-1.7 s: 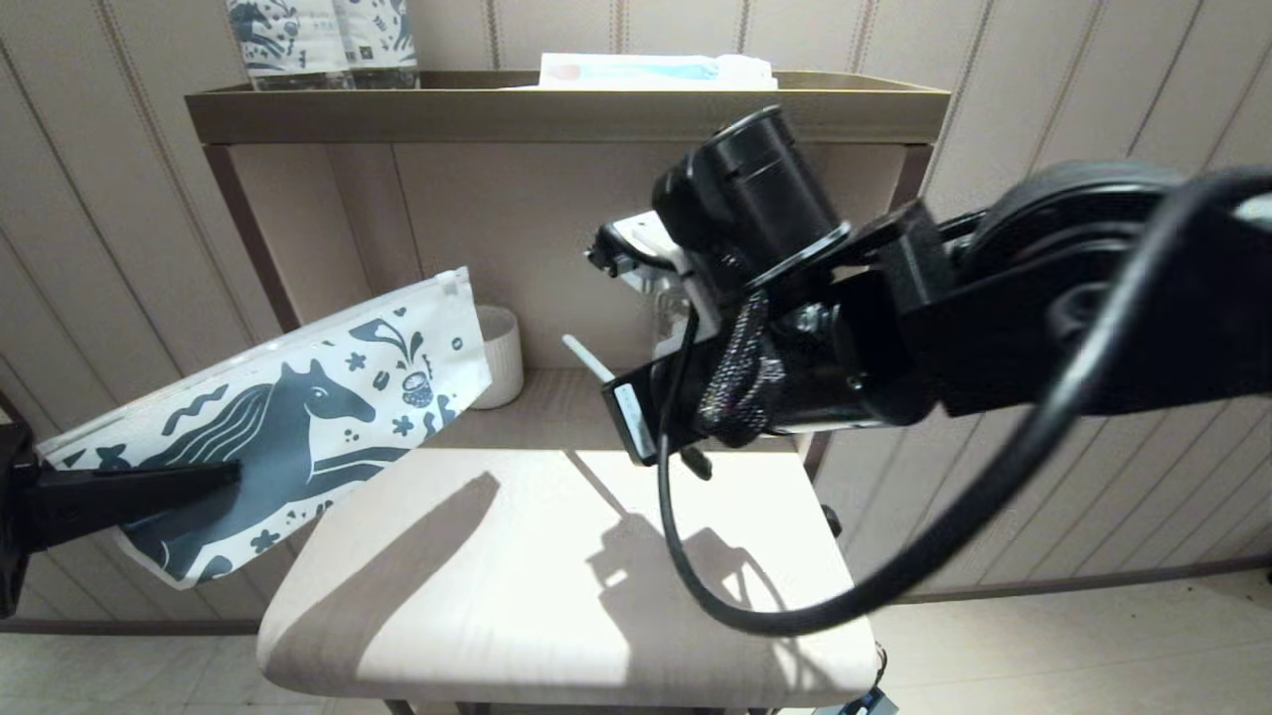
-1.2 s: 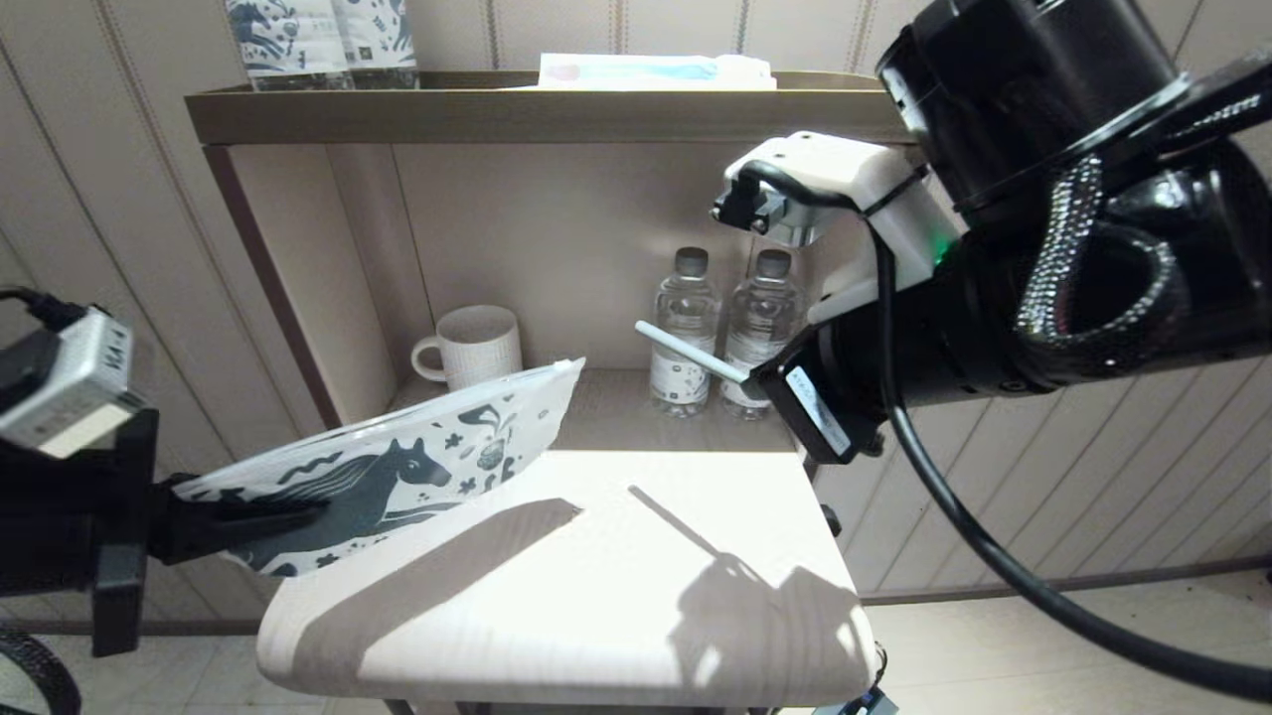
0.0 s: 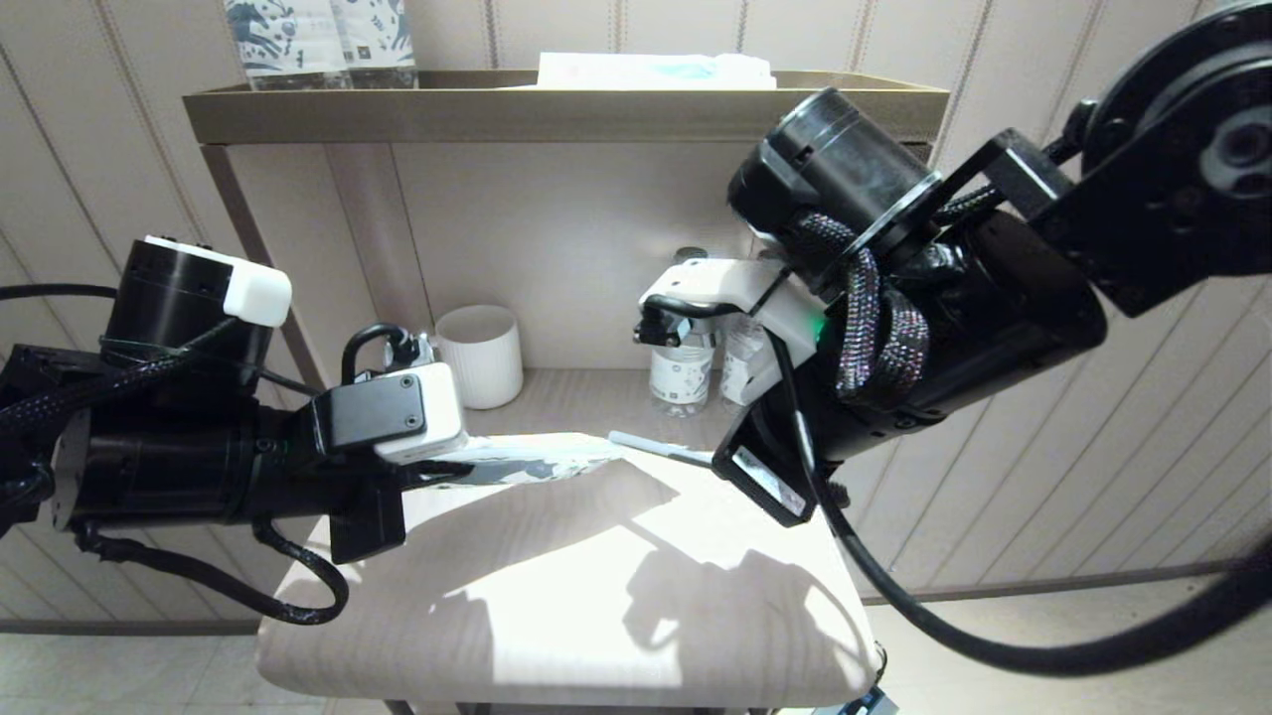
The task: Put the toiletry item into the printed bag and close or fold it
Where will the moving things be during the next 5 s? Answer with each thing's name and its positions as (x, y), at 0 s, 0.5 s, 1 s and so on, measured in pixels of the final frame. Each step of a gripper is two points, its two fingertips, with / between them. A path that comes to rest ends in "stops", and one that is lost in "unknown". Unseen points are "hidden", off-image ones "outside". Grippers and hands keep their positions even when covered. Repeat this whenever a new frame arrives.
light blue toothbrush: (708, 461) (721, 455) (717, 473) (712, 493) (713, 477) (699, 490) (684, 475) (704, 464) (710, 500) stops
robot's right gripper: (718, 468)/(721, 464) (726, 461)/(728, 457) (749, 492)/(751, 488) (726, 499)/(728, 495) (725, 485)/(727, 481) (716, 496)/(718, 492) (693, 484)/(695, 480) (715, 470)/(717, 466) (721, 508)/(724, 503) stops

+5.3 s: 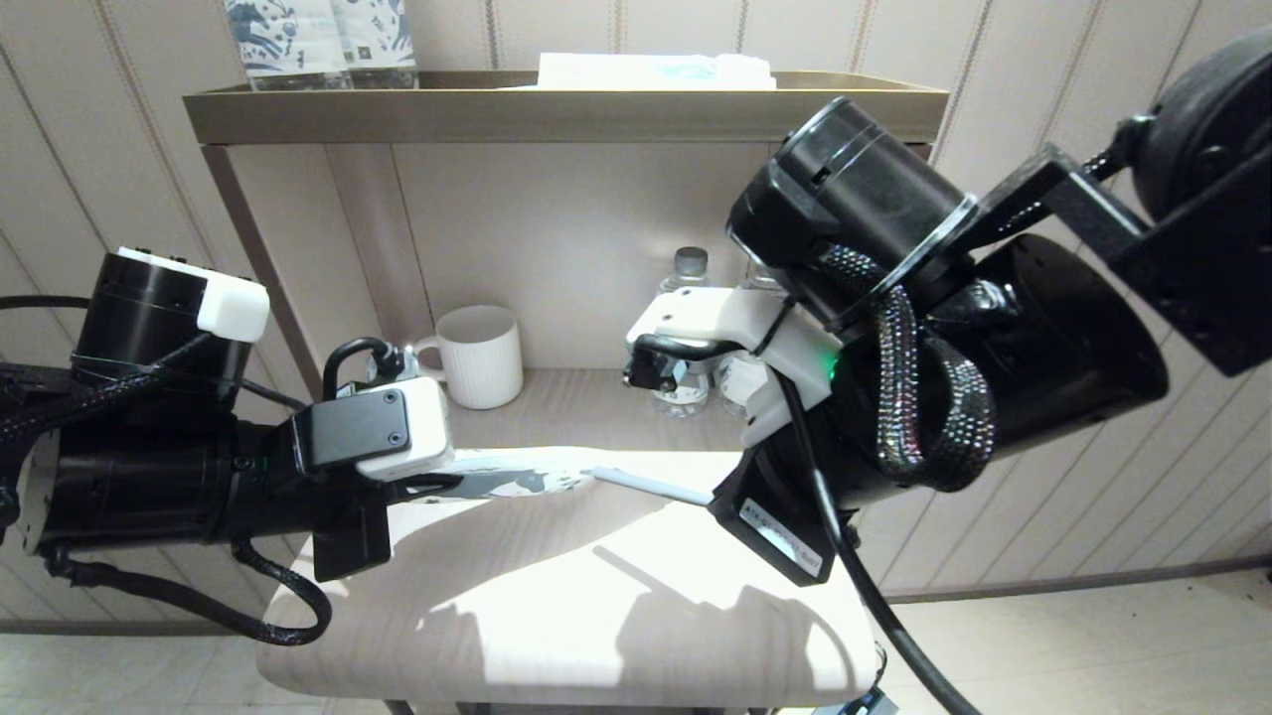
white zip bag with blue horse print: (499, 475) (506, 467) (504, 469) (502, 472) (499, 475) (501, 475) (503, 475) (509, 473) (521, 476) (528, 464) (538, 451)
light blue toothbrush: (704, 498) (674, 493) (685, 494) (699, 496) (713, 498) (713, 488) (712, 477) (694, 496) (651, 506) (621, 489) (604, 474)
robot's left gripper: (454, 471)/(455, 474) (451, 469)/(452, 472) (451, 469)/(452, 471) (452, 473)/(452, 476) (453, 475)/(453, 478) (453, 477)/(454, 479) (455, 479)/(455, 481) (454, 479)/(455, 482) (456, 479)/(457, 482) (474, 460)/(474, 463) (485, 476)/(486, 479)
robot's right gripper: (715, 507)/(717, 502) (684, 498)/(686, 494) (709, 482)/(711, 478) (731, 497)/(733, 493) (725, 506)/(727, 502) (705, 503)/(707, 499) (721, 485)/(723, 481) (706, 507)/(708, 503) (678, 513)/(681, 509) (632, 489)/(634, 485) (605, 465)/(607, 461)

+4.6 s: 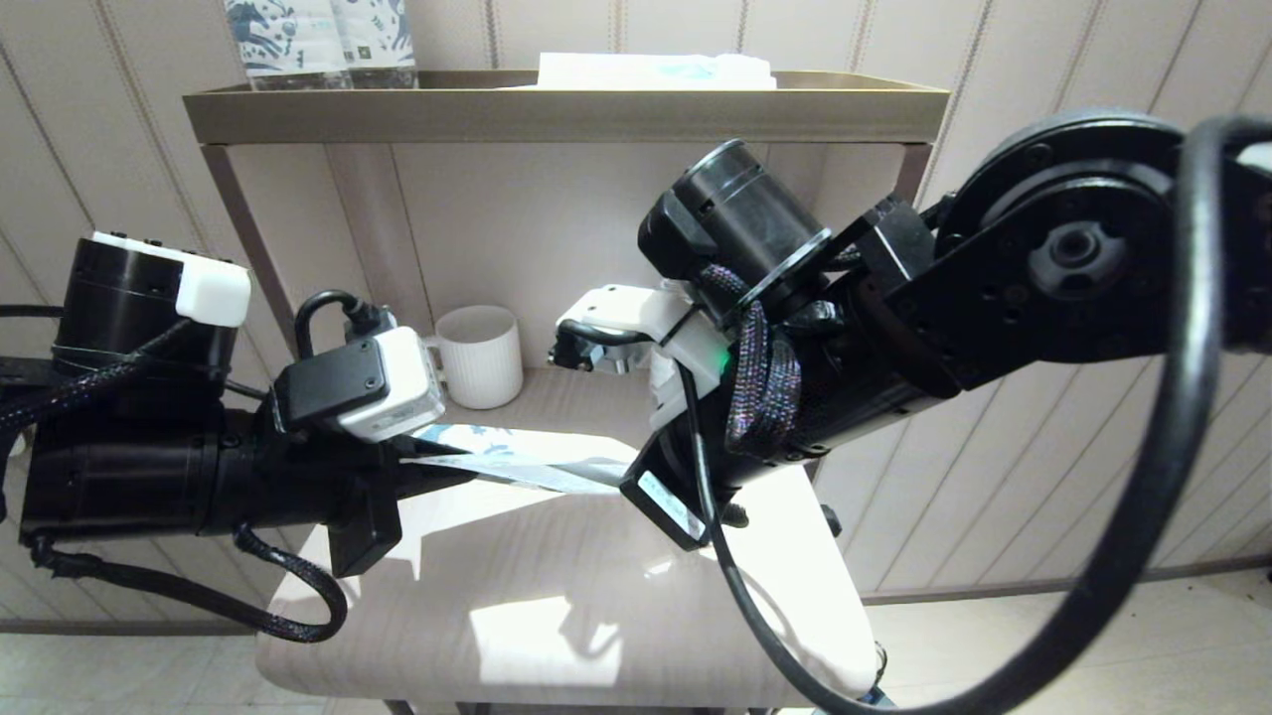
white zip bag with blue horse print: (529, 461) (540, 448) (554, 457) (572, 497) (588, 532) (597, 554) (609, 571) (617, 574) (622, 577) (627, 579) (635, 568)
light blue toothbrush: (616, 485) (601, 471) (603, 474) (628, 503) (647, 535) (653, 551) (654, 568) (654, 567) (657, 560) (659, 553) (660, 533)
robot's left gripper: (475, 461)/(475, 464) (489, 474)/(489, 477) (495, 479)/(495, 482) (518, 510)/(518, 513) (535, 537)/(535, 541) (536, 562)/(536, 565) stops
robot's right gripper: (629, 488)/(632, 485) (599, 462)/(602, 458) (610, 486)/(612, 482) (655, 512)/(657, 508) (663, 545)/(665, 540) (670, 554)/(672, 549) (669, 576)/(670, 571) (660, 575)/(662, 569) (646, 580)/(653, 553) (654, 543)/(655, 538) (697, 511)/(699, 506)

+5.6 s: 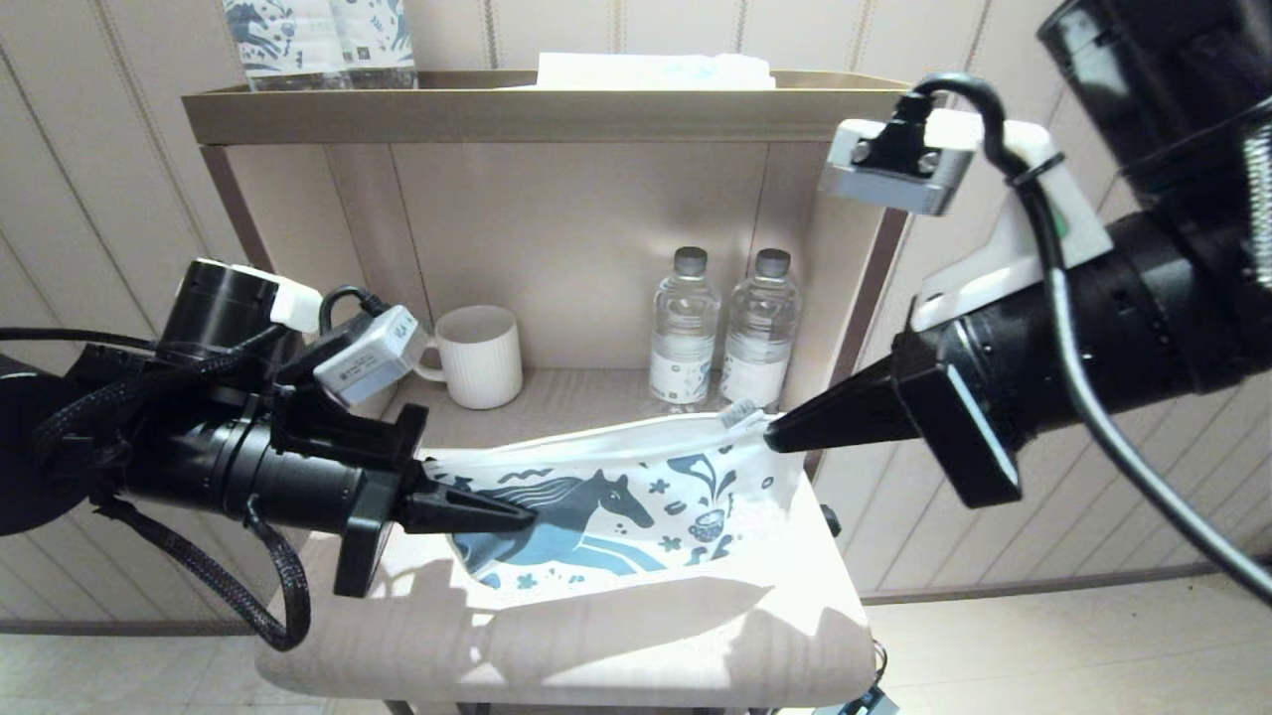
robot's left gripper: (528, 507)/(528, 510) (534, 488)/(534, 490) (532, 495)/(532, 497) (529, 494)/(528, 497) (529, 512)/(528, 515) (528, 520)/(528, 522) (528, 520)/(528, 522) (529, 521)/(528, 524) (529, 521)/(529, 524) (529, 522)/(529, 524) (531, 507)/(525, 546)
robot's right gripper: (768, 439)/(770, 436) (877, 434)/(879, 432) (911, 470)/(917, 440) (898, 508)/(897, 436) (839, 520)/(831, 433) (796, 534)/(783, 441) (757, 584)/(739, 472) (753, 588)/(736, 476) (751, 554)/(742, 493) (744, 526)/(743, 522) (743, 527)/(742, 523)

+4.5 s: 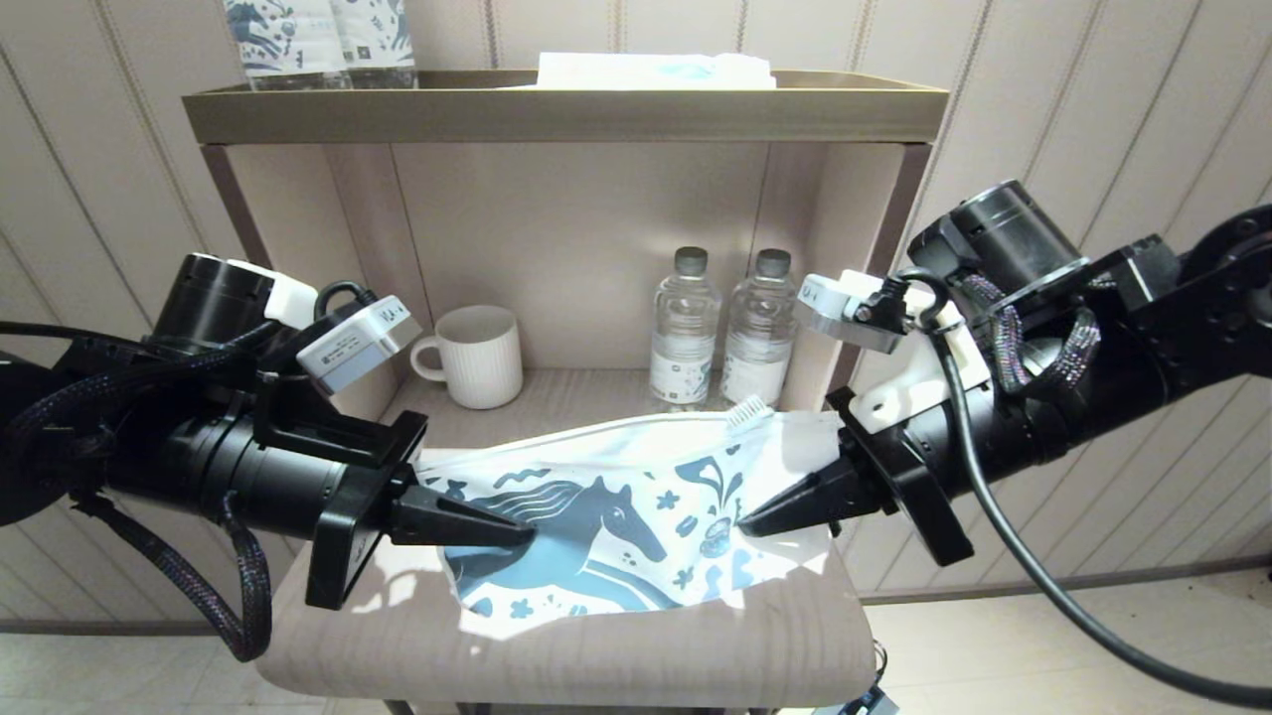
white zip bag with blue horse print: (630, 518) (633, 518) (672, 489) (689, 480) (678, 479) (654, 486) (627, 511) (621, 526) (614, 542) (607, 561) (546, 586)
light blue toothbrush: (642, 445) (640, 449) (660, 427) (672, 429) hidden hidden hidden hidden hidden hidden hidden
robot's left gripper: (529, 522)/(528, 524) (531, 504)/(525, 548) (466, 390)/(451, 461) (451, 368)/(430, 452) (490, 333)/(518, 366) (603, 388)/(607, 389) (634, 368)/(636, 368) (603, 349)/(604, 350) (581, 428)/(581, 430) (543, 506)/(543, 509) (518, 442)/(518, 444)
robot's right gripper: (744, 526)/(743, 522) (743, 527)/(743, 523) (755, 514)/(755, 510) (756, 507)/(756, 503) (742, 504)/(743, 500) (723, 507)/(724, 502) (688, 534)/(688, 530) (679, 542)/(680, 537) (693, 556)/(693, 551) (701, 577)/(701, 571) (640, 591)/(640, 585)

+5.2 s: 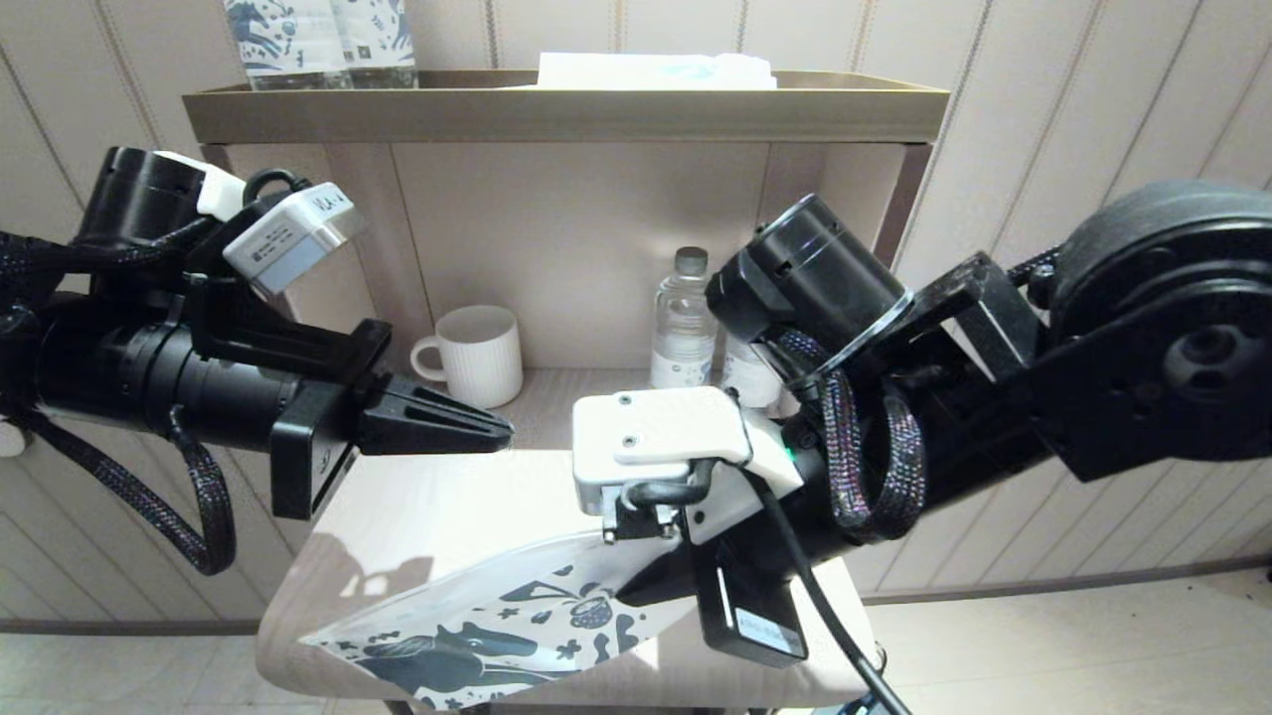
white zip bag with blue horse print: (513, 612) (477, 602) (448, 582) (420, 561) (407, 537) (405, 525) (410, 516) (413, 508) (413, 503) stops
robot's left gripper: (506, 431)/(505, 434) (480, 422)/(479, 424) (480, 389)/(465, 462) (485, 368)/(477, 459) (506, 367)/(506, 451) (509, 367)/(510, 454) (508, 355)/(516, 451) (514, 364)/(521, 465) (513, 364)/(520, 466) (517, 371)/(524, 475) (519, 386)/(523, 449)
robot's right gripper: (622, 598)/(622, 592) (596, 580)/(596, 573) (548, 563)/(548, 557) (526, 545)/(527, 539) (513, 529)/(514, 524) (508, 519)/(509, 514) (504, 511)/(506, 506) (508, 503)/(509, 498) stops

